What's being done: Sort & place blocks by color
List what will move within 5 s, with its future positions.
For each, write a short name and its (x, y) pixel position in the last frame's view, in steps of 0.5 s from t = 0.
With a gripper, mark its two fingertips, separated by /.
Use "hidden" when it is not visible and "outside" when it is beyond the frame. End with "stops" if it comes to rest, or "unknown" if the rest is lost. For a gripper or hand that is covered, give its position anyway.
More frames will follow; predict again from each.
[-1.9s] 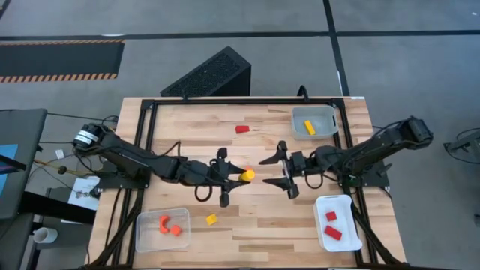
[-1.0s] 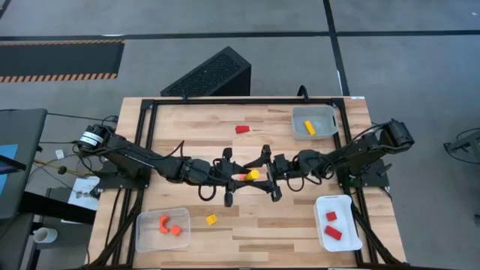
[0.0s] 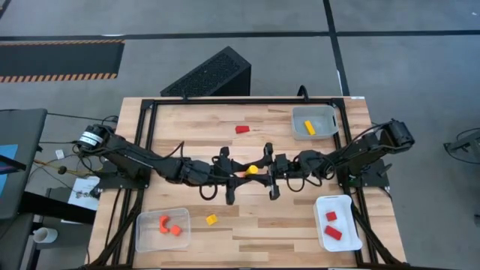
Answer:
yellow cylinder block: (251, 171) (251, 171) (261, 152) (271, 134) (284, 124) (299, 127) (313, 130) stops
robot's left gripper: (252, 170)/(253, 175) (252, 169)/(253, 174) (248, 166)/(252, 180) (237, 159)/(243, 172) (233, 149)/(240, 163) (230, 138)/(236, 150) (226, 135)/(232, 147) (226, 136)/(232, 148) (226, 138)/(231, 149) (226, 145)/(231, 155) (236, 151)/(243, 161)
robot's right gripper: (245, 174)/(245, 166) (245, 174)/(245, 166) (245, 173)/(245, 166) (255, 141)/(259, 135) (279, 119)/(283, 115) (298, 115)/(303, 111) (314, 118)/(319, 116) (310, 126)/(318, 121) (304, 120)/(312, 115) (294, 134)/(299, 126) (295, 151)/(300, 141)

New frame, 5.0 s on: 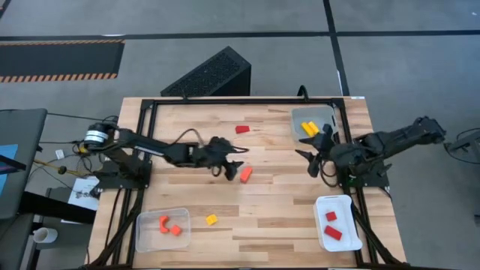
orange rectangular block: (245, 174) (245, 174) hidden hidden hidden hidden hidden (166, 234) (167, 237) (167, 239) (165, 241)
robot's left gripper: (236, 151)/(243, 161) (239, 161)/(247, 171) (240, 164)/(249, 172) (243, 171)/(252, 180) (242, 174)/(244, 178) (218, 176)/(221, 181) (170, 210)/(173, 216) (164, 236)/(166, 241) (167, 239)/(169, 245) (161, 232)/(166, 245) (191, 189)/(194, 200)
robot's right gripper: (295, 151)/(300, 141) (301, 154)/(306, 144) (303, 155)/(308, 145) (302, 154)/(307, 145) (302, 154)/(307, 145) (302, 160)/(306, 150) (303, 165)/(306, 154) (303, 163)/(306, 153) (303, 162)/(306, 152) (303, 162)/(306, 152) (298, 149)/(303, 140)

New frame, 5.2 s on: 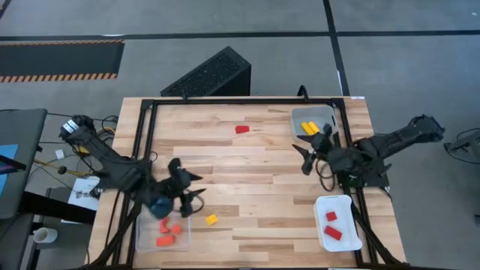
robot's left gripper: (202, 178)/(205, 188) (219, 175)/(221, 183) (225, 164)/(227, 173) (222, 162)/(225, 170) (217, 162)/(220, 169) stops
robot's right gripper: (292, 145)/(298, 136) (276, 138)/(280, 127) (257, 128)/(261, 116) (247, 127)/(252, 117) (242, 130)/(246, 119) (241, 134)/(241, 122) (244, 135)/(244, 124) (238, 132)/(238, 121) (239, 133)/(240, 122) (237, 135)/(238, 126) (249, 154)/(250, 144)

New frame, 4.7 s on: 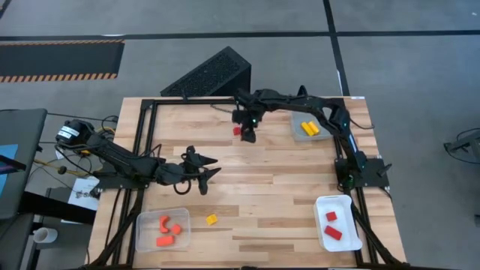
red rectangular block: (240, 130) (240, 130) (240, 130) (240, 130) (240, 130) (240, 130) (240, 130) hidden hidden (245, 137) (253, 160)
robot's left gripper: (218, 161)/(221, 168) (217, 160)/(221, 166) (225, 138)/(232, 150) (238, 133)/(245, 144) (234, 124)/(242, 137) (231, 122)/(237, 135) (235, 123)/(239, 137) (234, 126)/(236, 132) (232, 125)/(233, 129) (238, 134)/(239, 138) (250, 155)/(250, 160)
robot's right gripper: (240, 141)/(241, 132) (254, 156)/(255, 145) (274, 161)/(277, 149) (284, 166)/(287, 152) stops

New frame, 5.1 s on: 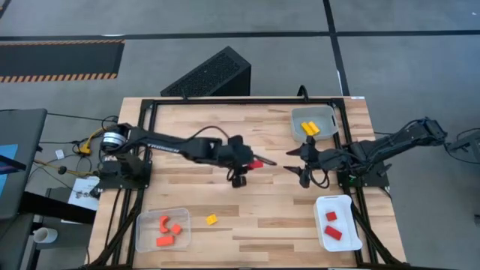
red rectangular block: (255, 165) (253, 174) (250, 182) (248, 179) (245, 175) (245, 173) (244, 171) (244, 170) (246, 172) (259, 177) (307, 194)
robot's left gripper: (251, 160)/(251, 165) (252, 178)/(252, 183) (249, 182)/(250, 187) (246, 175)/(248, 181) (242, 171)/(243, 176) (242, 170)/(244, 176) (240, 169)/(242, 174) (239, 169)/(242, 179) (229, 170)/(233, 182) (223, 174)/(229, 186) (252, 197)/(251, 209)
robot's right gripper: (284, 167)/(286, 154) (280, 171)/(283, 157) (275, 172)/(277, 158) (267, 176)/(269, 163) (254, 179)/(254, 168) (244, 175)/(246, 167) (241, 171)/(241, 169) (241, 172)/(242, 170) (242, 170)/(243, 168) (252, 178)/(252, 176) (304, 200)/(303, 197)

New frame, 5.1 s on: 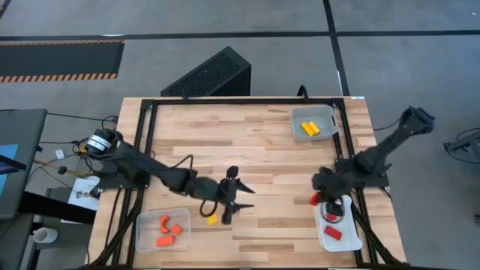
red rectangular block: (317, 198) (340, 214) (343, 220) stops
yellow cube block: (211, 219) (211, 219) (211, 219) (211, 219) hidden hidden hidden hidden hidden hidden (235, 201)
robot's left gripper: (254, 194)/(253, 206) (241, 174)/(240, 184) (238, 176)/(237, 185) (230, 184)/(232, 192) (225, 201)/(227, 211) (220, 204)/(223, 217) (212, 200)/(217, 216) (211, 208)/(216, 223) (208, 211)/(213, 226) (208, 214)/(210, 219) (234, 197)/(235, 203)
robot's right gripper: (314, 202)/(314, 200) (339, 216)/(339, 214) (341, 224)/(341, 215) (335, 220)/(334, 208) (309, 203)/(305, 190) (302, 195)/(299, 181) (296, 195)/(293, 181) (295, 195)/(293, 181) (295, 195)/(293, 181) (295, 195)/(293, 181) (280, 193)/(279, 179)

